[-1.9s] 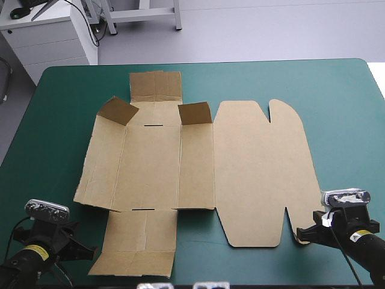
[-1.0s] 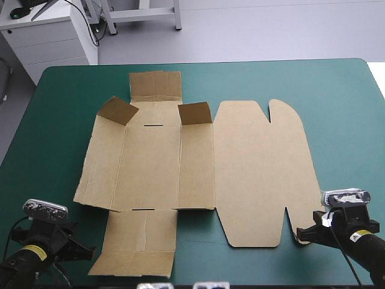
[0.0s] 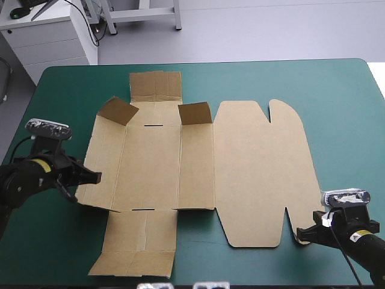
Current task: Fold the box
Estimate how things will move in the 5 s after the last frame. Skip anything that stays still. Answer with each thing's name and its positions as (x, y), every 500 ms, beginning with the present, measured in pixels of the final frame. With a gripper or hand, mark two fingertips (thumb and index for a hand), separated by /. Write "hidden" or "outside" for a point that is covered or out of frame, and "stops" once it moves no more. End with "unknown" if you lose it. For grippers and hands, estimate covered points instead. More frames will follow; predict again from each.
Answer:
left gripper: (77, 160)/(81, 163) (61, 150)/(65, 152) (53, 155)/(54, 162) (70, 164)/(70, 172) (80, 168)/(79, 172) (86, 171)/(83, 173) (86, 171)/(82, 175) (90, 170)/(83, 175) (98, 170)/(88, 176) (111, 174)/(98, 179) (110, 177)/(101, 180)

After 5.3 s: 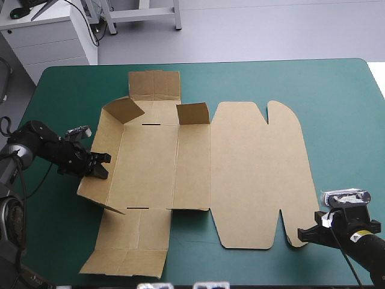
brown cardboard box: (198, 172) (184, 166) (202, 178) (223, 191) (223, 199) (221, 198) (220, 198) (220, 198) (219, 199) (217, 200) (215, 201)
left gripper: (107, 176)/(103, 178) (92, 138)/(88, 140) (136, 118)/(134, 115) (183, 122)/(183, 118) (195, 134)/(194, 129) stops
right gripper: (315, 212)/(319, 211) (315, 212)/(319, 211) (315, 212)/(320, 211) (317, 212)/(322, 212) (320, 210)/(324, 209) (323, 186)/(328, 184) (322, 123)/(326, 121) (302, 105)/(305, 103) (293, 120)/(295, 118) (291, 137)/(293, 136) (285, 151)/(288, 149)
human hand: outside outside outside outside outside outside (365, 64)/(375, 80) (376, 53)/(380, 55) outside outside outside

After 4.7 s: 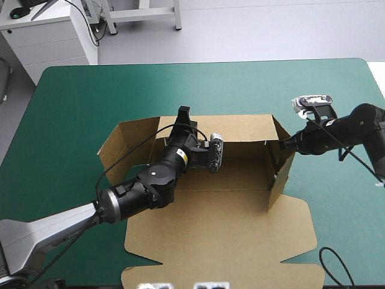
brown cardboard box: (215, 201) (214, 200) (214, 200) (214, 200) (214, 200) (219, 198) (219, 198) (228, 198) (230, 199) (216, 198) (211, 200)
left gripper: (195, 136)/(196, 132) (196, 134)/(197, 130) (196, 134)/(197, 130) (196, 134)/(197, 129) (196, 134)/(197, 129) (194, 133)/(194, 129) (199, 138)/(199, 123) (228, 155)/(229, 140) (189, 125)/(183, 114) (103, 86)/(93, 80) (68, 97)/(60, 93)
right gripper: (288, 148)/(290, 146) (283, 155)/(286, 152) (281, 158)/(284, 154) (276, 157)/(278, 153) (269, 158)/(271, 154) (262, 143)/(268, 140) (263, 139)/(268, 137) (264, 139)/(269, 137) (266, 140)/(270, 138) (265, 140)/(269, 139) (259, 141)/(264, 140)

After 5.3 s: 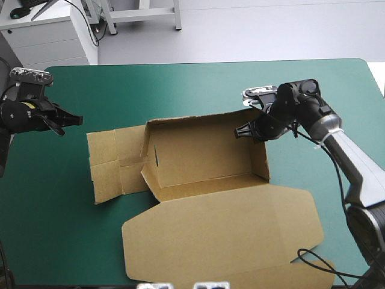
brown cardboard box: (212, 202) (213, 200) (214, 199) (215, 197) (215, 197) (217, 191) (220, 156) (214, 130) (207, 125) (200, 130) (190, 138)
left gripper: (58, 115)/(53, 112) (58, 121)/(53, 118) (57, 127)/(53, 125) (57, 131)/(53, 129) (57, 131)/(53, 129) (45, 127)/(43, 125) (66, 115)/(64, 111) (95, 101)/(94, 97) (114, 93)/(113, 89) (119, 95)/(119, 91) (118, 103)/(118, 99)
right gripper: (254, 141)/(259, 140) (251, 132)/(258, 130) (248, 122)/(257, 120) (246, 120)/(256, 118) (246, 134)/(254, 132) (251, 128)/(256, 126) (278, 99)/(283, 98) (290, 79)/(295, 79) (285, 73)/(290, 73) (267, 73)/(272, 72) (248, 75)/(253, 73)

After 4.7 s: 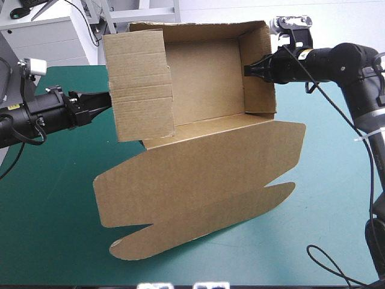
brown cardboard box: (194, 135) (186, 141) (181, 146) (171, 156) (156, 167) (147, 172) (153, 177) (165, 184) (173, 193) (179, 207) (181, 206)
left gripper: (119, 99)/(118, 95) (118, 107)/(117, 102) (116, 113)/(116, 108) (112, 120)/(111, 114) (100, 129)/(98, 123) (86, 132)/(81, 129) (91, 131)/(85, 129) (107, 128)/(100, 127) (122, 133)/(115, 133) (136, 146)/(130, 146) (143, 149)/(133, 147)
right gripper: (253, 73)/(258, 72) (243, 76)/(248, 74) (235, 79)/(240, 77) (222, 85)/(226, 84) (204, 92)/(209, 90) (196, 95)/(201, 94) (203, 102)/(208, 101) (215, 112)/(220, 111) (224, 125)/(229, 124) (227, 141)/(233, 141) (225, 142)/(235, 141)

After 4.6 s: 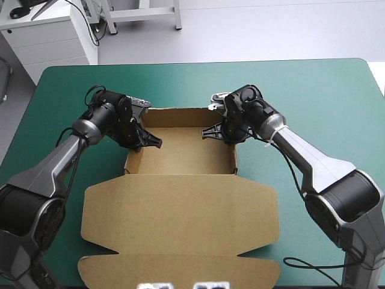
brown cardboard box: (179, 208) (182, 206) (184, 203) (185, 201) (185, 201) (184, 200) (184, 200) (184, 200) (184, 200) (200, 200) (268, 184)
left gripper: (138, 148)/(132, 148) (144, 149)/(133, 147) (151, 150)/(134, 147) (153, 146)/(134, 143) (150, 135)/(133, 132) (146, 123)/(131, 121) (126, 105)/(111, 102) (94, 114)/(80, 110) (85, 179)/(70, 175) (82, 217)/(71, 212) (80, 226)/(74, 222)
right gripper: (228, 143)/(233, 143) (225, 142)/(235, 141) (222, 141)/(237, 139) (221, 136)/(238, 134) (222, 125)/(238, 123) (223, 114)/(239, 113) (230, 110)/(247, 110) (234, 123)/(252, 123) (230, 138)/(246, 138) (242, 140)/(250, 139) (322, 134)/(327, 133)

